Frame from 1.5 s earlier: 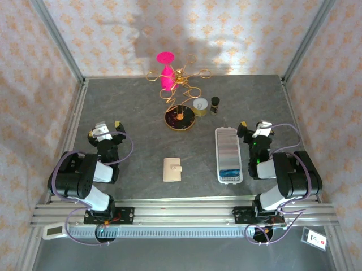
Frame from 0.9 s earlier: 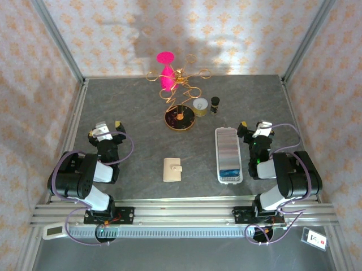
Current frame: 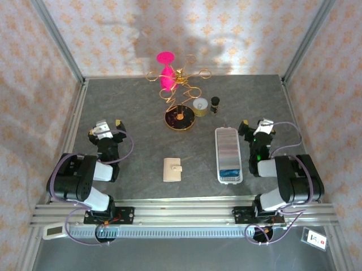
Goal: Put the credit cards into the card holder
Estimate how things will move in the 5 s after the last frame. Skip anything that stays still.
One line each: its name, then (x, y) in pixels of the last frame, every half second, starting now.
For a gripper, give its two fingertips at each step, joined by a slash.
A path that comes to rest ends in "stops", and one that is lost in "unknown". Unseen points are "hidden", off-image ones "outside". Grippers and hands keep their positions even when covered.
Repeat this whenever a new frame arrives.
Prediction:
beige card holder: (172, 170) (172, 170) (172, 170) (172, 170) (172, 170) (173, 170) (174, 170) (175, 167) (176, 149) (178, 134) (178, 135)
robot's left gripper: (96, 128)/(116, 121) (91, 108)/(108, 97) (115, 130)/(127, 118) (147, 155)/(158, 148) (159, 169)/(167, 166) (161, 174)/(169, 170) (165, 173)/(171, 170) (171, 172)/(171, 171) (171, 141)/(171, 141) (172, 137)/(172, 137) (173, 138)/(173, 138)
robot's right gripper: (247, 121)/(266, 127) (264, 107)/(280, 120) (244, 114)/(256, 124) (184, 147)/(190, 148) (178, 158)/(180, 159) (178, 162)/(179, 162) (181, 164)/(181, 164) (183, 164)/(186, 165) (189, 138)/(200, 142) (182, 141)/(193, 143) (177, 134)/(189, 137)

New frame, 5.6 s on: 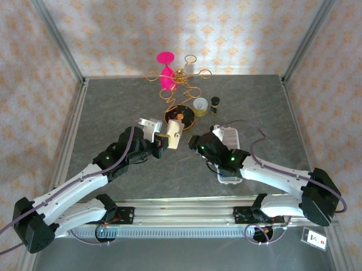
beige card holder: (174, 134) (174, 135) (173, 135) (173, 138) (172, 140) (171, 146) (171, 155) (171, 164) stops
robot's left gripper: (169, 138)/(169, 138) (170, 139)/(170, 139) (169, 138)/(170, 138) (169, 139)/(169, 139) (169, 141)/(169, 141) (168, 153)/(168, 153) (166, 166)/(170, 165) (156, 161)/(169, 158) (157, 159)/(171, 156) (155, 157)/(164, 155) (151, 162)/(157, 161)
robot's right gripper: (193, 139)/(203, 144) (180, 137)/(187, 139) (173, 136)/(178, 137) (175, 137)/(178, 138) (177, 139)/(177, 139) (187, 153)/(187, 153) (187, 163)/(187, 163) (181, 161)/(181, 161) (180, 160)/(180, 160) (185, 159)/(185, 159) (192, 161)/(192, 161)

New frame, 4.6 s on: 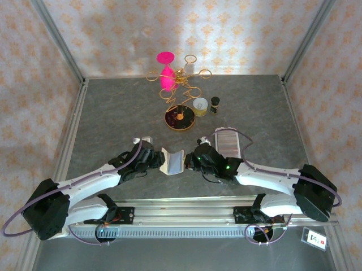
robot's left gripper: (154, 158)/(162, 156) (152, 162)/(157, 161) (155, 166)/(157, 166) (158, 167)/(159, 167) (158, 167)/(159, 166) (159, 167)/(159, 167) stops
robot's right gripper: (186, 159)/(186, 159) (193, 162)/(193, 162) (196, 164)/(199, 165) (181, 159)/(188, 160) (178, 168)/(186, 169) (178, 169)/(185, 169) (168, 167)/(177, 168) (163, 167)/(171, 168) (159, 163)/(167, 165) (160, 160)/(167, 162) (167, 160)/(175, 162)

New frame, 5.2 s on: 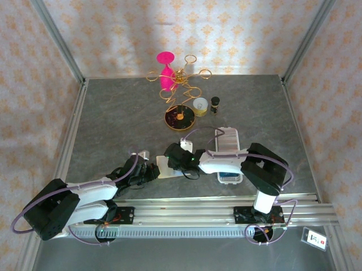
beige card holder: (175, 166) (175, 167) (175, 169) (175, 175) stops
robot's left gripper: (159, 170)/(160, 170) (159, 170)/(159, 170) (160, 172)/(160, 172) (160, 177)/(160, 177) (154, 178)/(161, 176) (150, 173)/(157, 171) (153, 172)/(158, 171) stops
robot's right gripper: (173, 161)/(180, 162) (182, 159)/(190, 160) (184, 136)/(196, 128) (206, 169)/(208, 151) (230, 175)/(229, 157) (229, 175)/(227, 157) (229, 173)/(227, 160) (230, 171)/(228, 161) (230, 170)/(229, 164) (230, 168)/(230, 167) (230, 168)/(230, 168)

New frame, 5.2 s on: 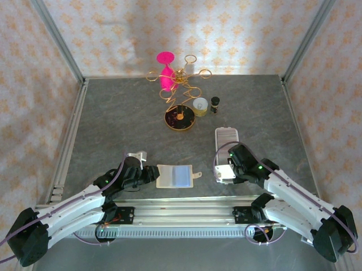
blue credit card: hidden hidden (215, 139) (200, 151) (182, 165) (175, 169) (177, 170) (178, 172) (178, 173) stops
robot's left gripper: (155, 172)/(159, 171) (155, 172)/(159, 171) (157, 170)/(159, 169) (159, 172)/(160, 172) (161, 176)/(161, 176) (159, 179)/(160, 179) stops
robot's right gripper: (231, 168)/(231, 168) (232, 168)/(232, 168) (220, 141)/(220, 141) (206, 140)/(206, 140) (185, 168)/(185, 168) (178, 170)/(178, 170) (181, 169)/(181, 169) (181, 172)/(181, 172) (183, 173)/(183, 173) (181, 174)/(181, 174) (181, 176)/(181, 176)

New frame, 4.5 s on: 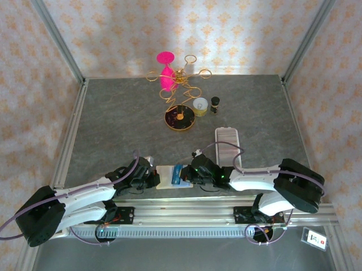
blue credit card: (177, 174) (176, 176) (175, 177) (174, 178) (172, 178) (171, 178) (170, 177) (170, 177) (168, 177) stops
robot's right gripper: (181, 174)/(181, 174) (181, 176)/(181, 176) (179, 175)/(179, 175) (178, 177)/(178, 177) (176, 177)/(176, 177) (174, 176)/(175, 176) (173, 175)/(177, 175) (175, 173)/(175, 173) (172, 175)/(172, 175) (171, 171)/(171, 171) (177, 174)/(177, 174)

